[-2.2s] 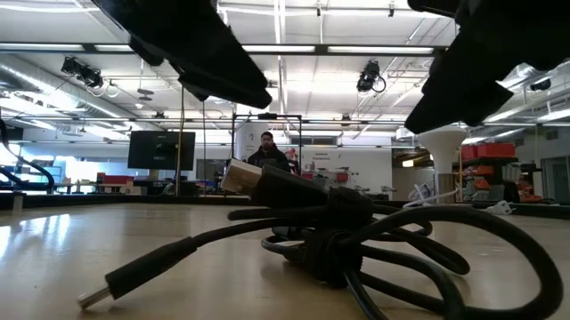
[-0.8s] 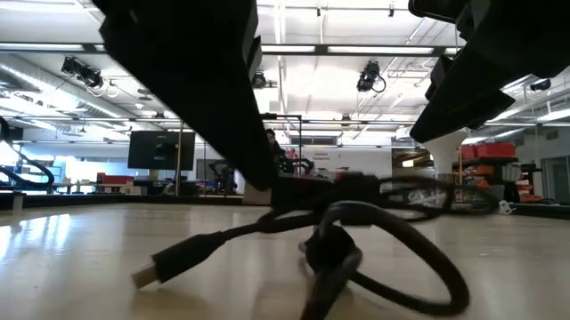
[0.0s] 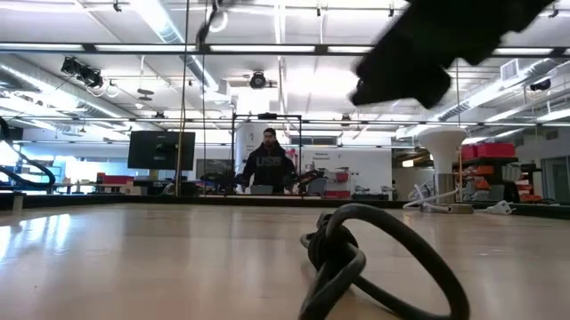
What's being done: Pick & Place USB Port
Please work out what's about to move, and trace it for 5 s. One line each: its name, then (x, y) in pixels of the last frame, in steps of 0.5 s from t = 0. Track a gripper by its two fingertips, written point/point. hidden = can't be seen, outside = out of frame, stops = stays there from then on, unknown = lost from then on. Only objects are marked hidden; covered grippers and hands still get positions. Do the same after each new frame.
black bundled USB cable: (212, 9) (227, 18) (274, 20) (306, 18) hidden hidden hidden hidden hidden hidden hidden
robot's left gripper: outside (200, 15)/(200, 15) (248, 15)/(248, 15) (273, 9)/(275, 8) outside outside outside outside outside stops
robot's right gripper: (362, 82)/(358, 107) (272, 5)/(278, 32) outside outside outside outside outside outside outside outside outside

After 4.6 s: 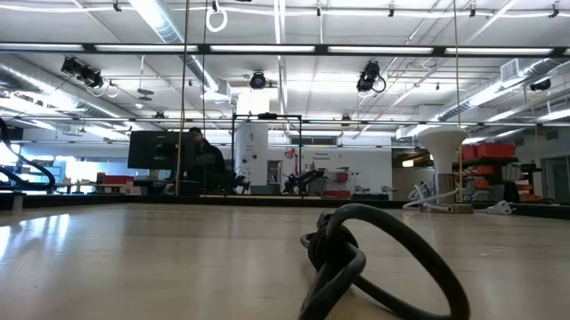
black bundled USB cable: hidden hidden hidden hidden hidden hidden hidden (265, 31) (297, 18) (311, 20) hidden
robot's left gripper: outside outside outside (0, 111)/outside outside outside (81, 124)/(81, 122) (292, 10)/(293, 8) outside outside outside
robot's right gripper: outside outside (496, 86)/(492, 103) (452, 93)/(449, 105) (438, 97)/(437, 107) (442, 99)/(440, 109) (419, 84)/(421, 95) outside/(343, 4) outside outside outside

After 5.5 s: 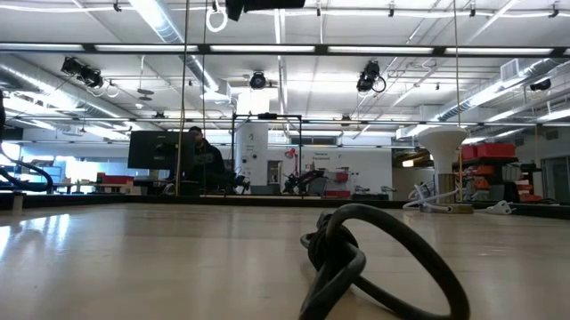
dark grey looped cable: (374, 267) (374, 267) (374, 267) (374, 267) (374, 267) (374, 267) (374, 267) (374, 267) (374, 267) (374, 267) (399, 268)
robot's left gripper: (304, 1)/outside (303, 4)/outside (304, 3)/outside (303, 6)/outside (302, 10)/(306, 0) (287, 21)/(285, 7) (251, 96)/(234, 77) (276, 183)/(248, 188) (279, 175)/(241, 176) (332, 168)/(300, 169) (357, 215)/(327, 233)
robot's right gripper: outside outside outside outside outside outside outside/(543, 5) outside/(522, 8) outside/(518, 6) stops

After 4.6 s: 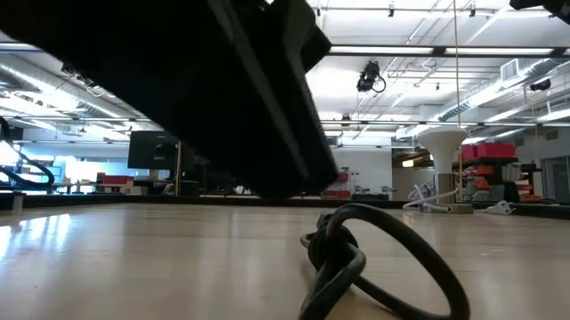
dark grey looped cable: (374, 267) (405, 268) (405, 268) (394, 159) (383, 49) hidden (439, 3) (436, 2) hidden hidden hidden
robot's left gripper: (322, 188)/(286, 194) (358, 214)/(328, 232) (377, 200)/(356, 217) (406, 252)/(404, 265) (431, 90)/(431, 90) outside outside outside outside outside outside
robot's right gripper: outside/(517, 4) outside/(518, 3) outside/(518, 3) outside/(520, 1) outside/(519, 1) outside/(519, 0) outside outside outside outside outside

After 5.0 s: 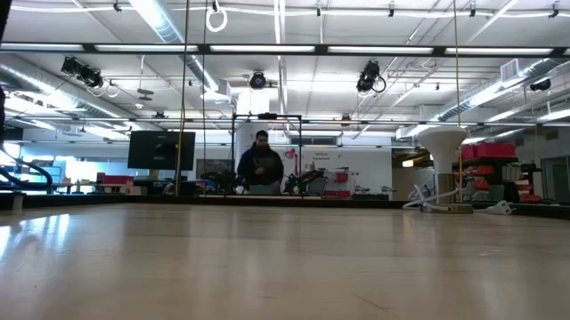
robot's left gripper: outside outside outside outside (267, 2)/outside (197, 24)/(197, 20) (190, 22)/(191, 19) (205, 27)/(205, 24) (218, 40)/(219, 37) (213, 55)/(214, 53) (179, 82)/(179, 82)
robot's right gripper: outside outside outside outside (473, 24)/(471, 28) (470, 43)/(473, 47) (470, 16)/(471, 28) (462, 57)/(467, 64) (453, 94)/(459, 99) (428, 87)/(433, 93) (426, 123)/(429, 129)

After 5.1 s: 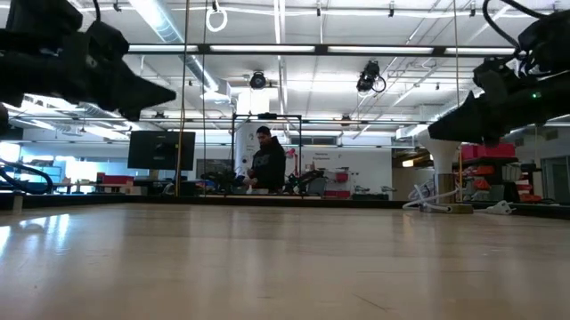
robot's left gripper: (176, 94)/(176, 94) (166, 120)/(166, 119) (166, 110)/(165, 109) (156, 52)/(155, 51) (144, 19)/(142, 17) (144, 20)/(142, 18) (144, 20)/(142, 18) (144, 20)/(143, 19) (144, 21)/(143, 19) (149, 51)/(148, 49) (149, 50)/(148, 49)
robot's right gripper: (427, 130)/(430, 136) (428, 136)/(430, 143) (427, 129)/(429, 137) (435, 84)/(434, 95) (435, 78)/(434, 90) (440, 85)/(435, 95) (441, 100)/(435, 107) (440, 116)/(433, 122) stops

